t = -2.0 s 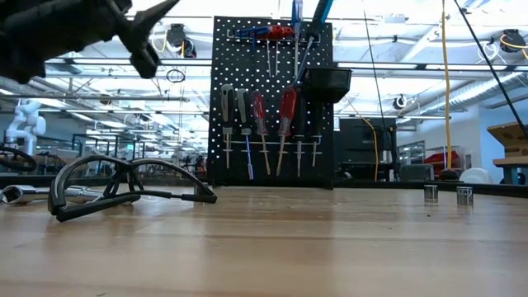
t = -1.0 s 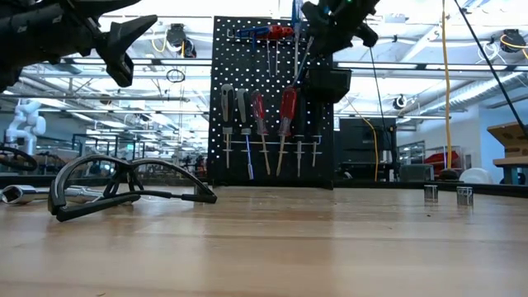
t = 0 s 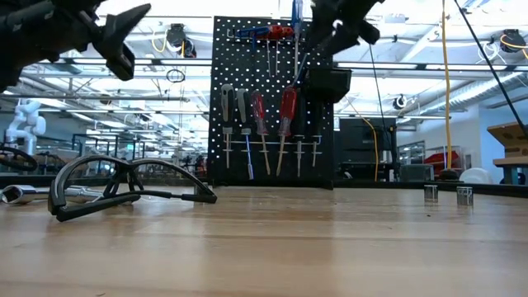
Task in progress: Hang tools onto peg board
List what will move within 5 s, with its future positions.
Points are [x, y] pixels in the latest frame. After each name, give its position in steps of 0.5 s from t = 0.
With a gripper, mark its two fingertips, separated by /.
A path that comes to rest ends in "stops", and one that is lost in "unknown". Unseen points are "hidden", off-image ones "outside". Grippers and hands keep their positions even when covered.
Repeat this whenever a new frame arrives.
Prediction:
chrome socket: [200, 193] [200, 193] [200, 193] [200, 193] [200, 193] [201, 193] [204, 193] [207, 193] [208, 193] [210, 194] [218, 172]
robot's left gripper: [150, 6]/outside [178, 44]/[167, 28] [179, 92]/[169, 82] [210, 141]/[214, 132] [203, 164]/[209, 160] [206, 184]/[212, 181] [202, 189]/[206, 187] [213, 189]/[217, 187] [214, 188]/[218, 187] [215, 189]/[219, 188] [213, 193]/[217, 192]
robot's right gripper: [305, 51]/[319, 57] [325, 34]/[338, 52] [361, 87]/[376, 105] [357, 89]/[375, 104] [356, 89]/[373, 102] stops

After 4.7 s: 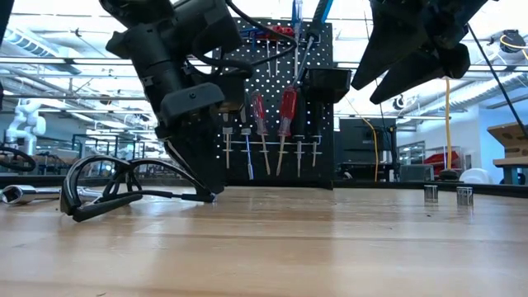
chrome socket: [210, 194] [224, 158] [237, 122] [251, 86] hidden hidden hidden hidden hidden hidden hidden
robot's left gripper: [214, 192]/[217, 192] [213, 193]/[217, 192] [220, 189]/[221, 189] [253, 90]/[253, 86] outside outside outside outside outside outside [162, 6]/outside
robot's right gripper: [354, 88]/[371, 101] [354, 87]/[371, 101] [354, 87]/[371, 101] [311, 39]/[325, 58] outside outside outside outside outside outside [324, 52]/[326, 53]

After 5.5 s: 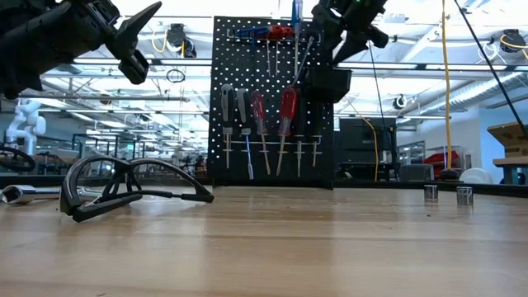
chrome socket: [431, 193] [431, 193] [431, 193] [431, 193] [431, 193] [431, 193] [430, 193] [429, 194] [427, 184] [419, 137] [411, 89]
robot's left gripper: [160, 3]/outside outside [200, 58]/[191, 38] [245, 68]/[242, 55] [349, 125]/[357, 122] [407, 150]/[419, 153] [429, 176]/[441, 179] [424, 188]/[435, 192] [428, 188]/[439, 192] [430, 189]/[435, 191] [419, 143]/[421, 143]
robot's right gripper: [320, 59]/[333, 63] [315, 56]/[328, 64] [353, 61]/[360, 74] [412, 142]/[429, 146] [419, 134]/[435, 137] [465, 140]/[481, 144] [496, 131]/[512, 140] [495, 129]/[511, 139] [494, 128]/[510, 138] [489, 126]/[505, 136] [479, 116]/[492, 127]

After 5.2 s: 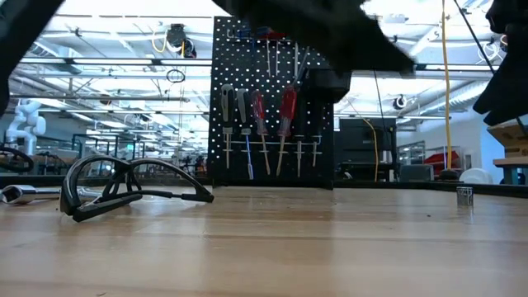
robot's left gripper: [409, 74]/[411, 72] outside outside outside outside outside outside [178, 5]/outside [201, 59]/[201, 43] [203, 62]/[203, 46] [203, 58]/[202, 41]
robot's right gripper: [476, 111]/[486, 122] [406, 22]/[415, 46] outside outside outside outside outside [299, 6]/[302, 5] [335, 22]/[338, 24] [316, 46]/[319, 47] [315, 63]/[318, 64]

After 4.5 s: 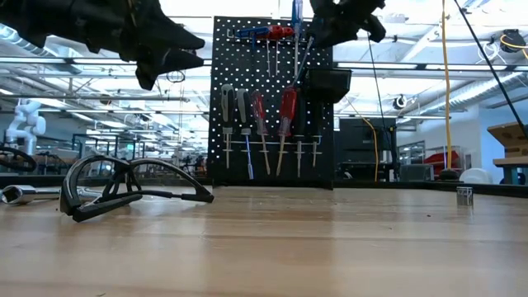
robot's left gripper: [203, 62]/[203, 46] [203, 58]/[202, 41] [203, 58]/[202, 41] [204, 54]/[201, 37] [202, 38]/[197, 19] [202, 37]/[197, 17] [201, 35]/[195, 16] [201, 40]/[195, 21] stops
robot's right gripper: [316, 46]/[319, 47] [315, 63]/[318, 64] [311, 65]/[330, 67] [323, 38]/[341, 47] [366, 29]/[378, 48] [481, 127]/[497, 120] [459, 164]/[472, 160] [457, 202]/[474, 198] [453, 201]/[465, 199] [469, 215]/[474, 214] [396, 136]/[399, 137]

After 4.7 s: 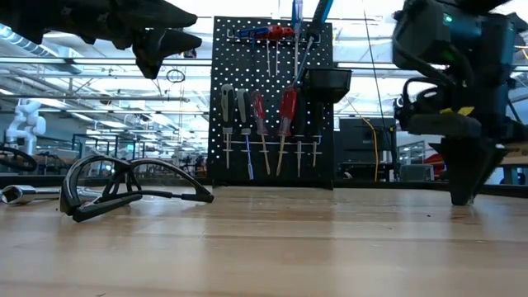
robot's left gripper: [201, 41]/[196, 23] [201, 40]/[195, 21] [200, 36]/[193, 16] [200, 37]/[193, 17] [200, 37]/[193, 17] [200, 37]/[193, 17] [200, 37]/[193, 16] [200, 37]/[193, 16] [195, 19]/outside outside outside
robot's right gripper: [460, 205]/[464, 204] [352, 76]/[355, 77] [317, 38]/[320, 39] [326, 59]/[330, 60] [326, 58]/[337, 59] [332, 57]/[348, 62] [364, 46]/[379, 55] [417, 85]/[435, 97] [408, 88]/[417, 100] [407, 77]/[413, 94] [472, 53]/[470, 82]

